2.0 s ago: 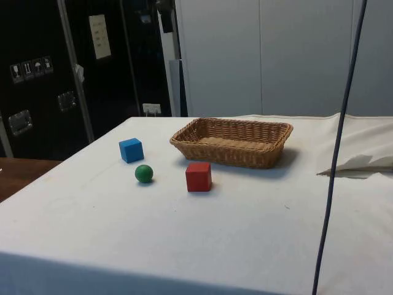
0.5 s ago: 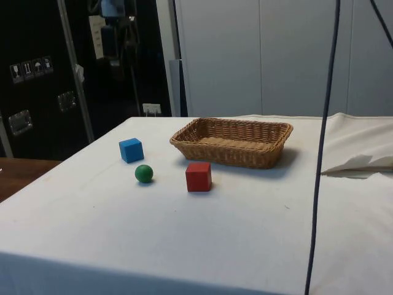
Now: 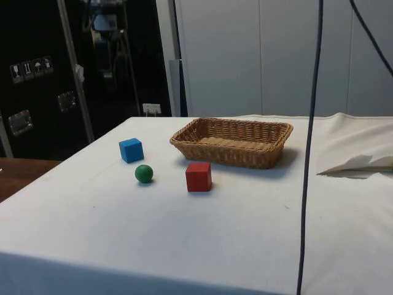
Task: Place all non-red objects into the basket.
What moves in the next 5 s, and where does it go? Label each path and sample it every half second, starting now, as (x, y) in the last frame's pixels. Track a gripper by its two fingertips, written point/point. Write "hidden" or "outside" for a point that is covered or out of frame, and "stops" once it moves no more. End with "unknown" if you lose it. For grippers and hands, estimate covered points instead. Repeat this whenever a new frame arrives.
black two-finger gripper: (111, 90)/(123, 79) (113, 95)/(122, 83) (116, 101)/(120, 90) (119, 109)/(118, 99) (124, 119)/(118, 109) (126, 128)/(118, 118) (127, 136)/(117, 126) (131, 142)/(119, 132) (134, 146)/(121, 136) (135, 150)/(124, 140) (137, 151)/(126, 142)

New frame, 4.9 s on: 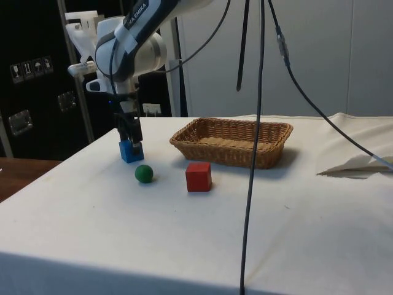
blue cube: (131, 151) (132, 141) (133, 130) (134, 120) (135, 107) (134, 93) (132, 85) (132, 83) (138, 83) (146, 84) (152, 85)
black two-finger gripper: (137, 153)/(125, 144) (138, 144)/(127, 135) (139, 135)/(129, 127) (139, 125)/(131, 118) (138, 112)/(132, 105) (135, 96)/(132, 90) (133, 88)/(132, 83) (132, 87)/(131, 82) (138, 87)/(139, 82) (145, 87)/(147, 82) (152, 90)/(154, 84)

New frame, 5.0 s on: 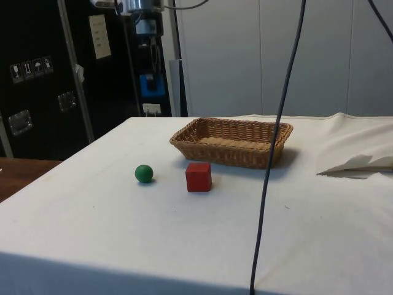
blue cube: (152, 85) (152, 92) (153, 93) (162, 96) (172, 101) (181, 105) (194, 109) (208, 111) (216, 118) (224, 129) (229, 134)
black two-finger gripper: (152, 90)/(154, 84) (151, 96)/(155, 89) (151, 97)/(156, 91) (159, 101)/(165, 94) (169, 106)/(176, 99) (178, 110)/(185, 102) (191, 115)/(198, 107) (205, 117)/(211, 109) (212, 124)/(219, 116) (221, 134)/(227, 126) (224, 138)/(233, 128)

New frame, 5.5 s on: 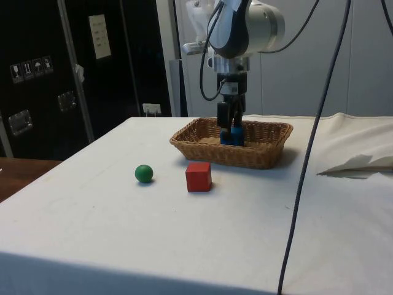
black two-finger gripper: (226, 139)/(238, 128) (223, 133)/(234, 125) (217, 118)/(228, 110) (204, 108)/(214, 102) (186, 110)/(196, 103) (165, 119)/(176, 111) (149, 135)/(163, 126) (141, 148)/(157, 137) (133, 159)/(150, 147) (130, 171)/(146, 158) (133, 174)/(148, 159)

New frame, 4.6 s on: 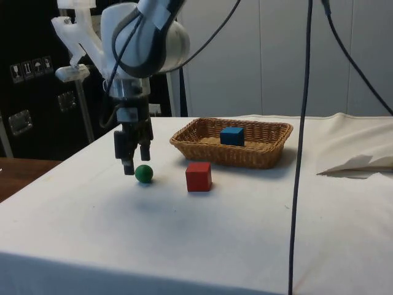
green ball: (144, 173) (144, 173) (147, 173) (145, 173) (144, 174) (144, 174) (146, 164) (148, 152) (154, 141) (165, 132) (176, 124)
black two-finger gripper: (129, 174)/(146, 160) (134, 174)/(149, 159) (137, 173)/(151, 158) (134, 176)/(148, 162) (132, 180)/(146, 166) (136, 184)/(148, 170) (139, 175)/(150, 162) (142, 162)/(152, 150) (149, 151)/(158, 139) (160, 142)/(169, 131) (172, 133)/(180, 123)

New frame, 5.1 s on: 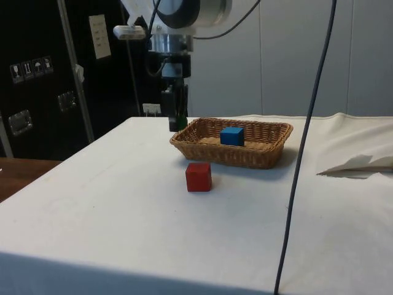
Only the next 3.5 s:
green ball: (178, 122) (193, 121) (203, 124) (209, 131) (210, 135) (205, 139) stops
black two-finger gripper: (174, 131)/(182, 121) (190, 129)/(196, 120) (200, 131)/(205, 122) (206, 138)/(211, 130) (208, 142)/(214, 133) (206, 140)/(212, 130) (197, 128)/(204, 119) (183, 117)/(190, 110)

